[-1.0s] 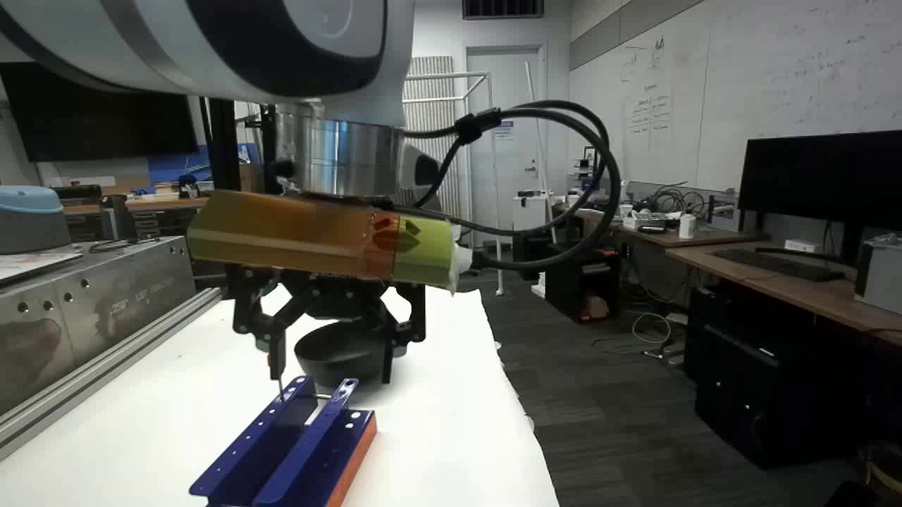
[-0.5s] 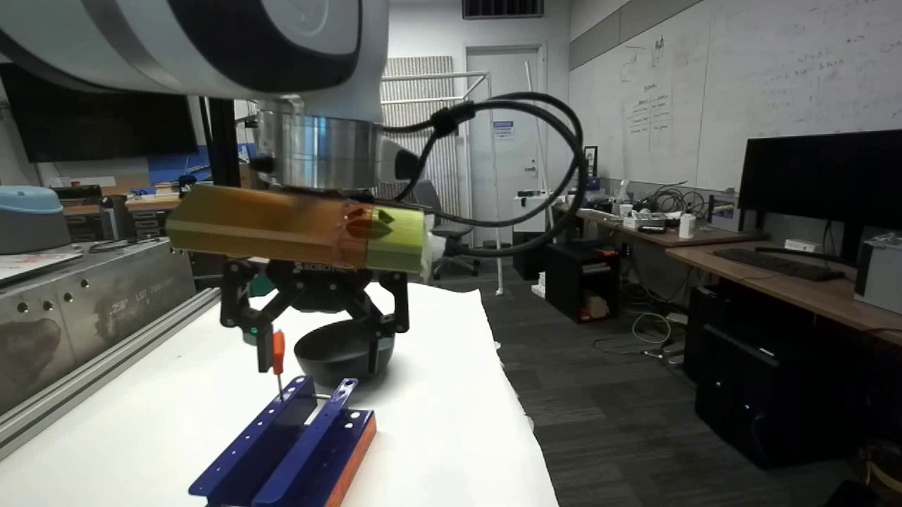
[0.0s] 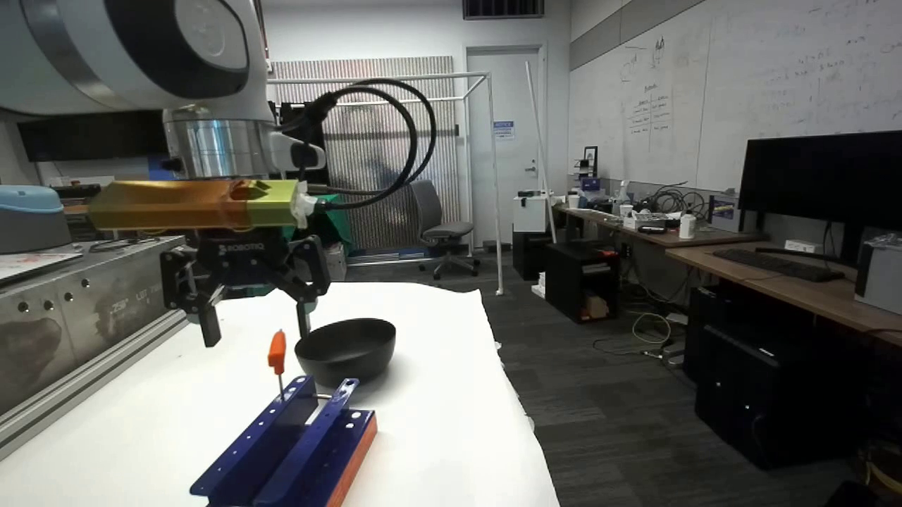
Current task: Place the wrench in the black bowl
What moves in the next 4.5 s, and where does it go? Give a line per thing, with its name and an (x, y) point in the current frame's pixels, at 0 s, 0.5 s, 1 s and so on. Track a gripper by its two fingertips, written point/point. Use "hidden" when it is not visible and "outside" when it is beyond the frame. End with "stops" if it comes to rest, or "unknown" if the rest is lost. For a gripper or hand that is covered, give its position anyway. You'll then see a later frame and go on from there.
orange T-handle hex wrench: (278, 363) (278, 363) (280, 363) (289, 354) (301, 316) (313, 278) (335, 303) (335, 334) (330, 355) (330, 358)
blue and orange tool rack: (287, 451) (287, 451) (290, 450) (300, 449) (304, 448) stops
black two-finger gripper: (211, 345)/(306, 339) (227, 371)/(310, 354) (262, 376)/(306, 359) (279, 363)/(299, 356) (287, 319)/(304, 311) (294, 275)/(310, 267) (316, 299)/(332, 292) (316, 321)/(343, 310) (307, 329)/(347, 307) (304, 330)/(348, 303)

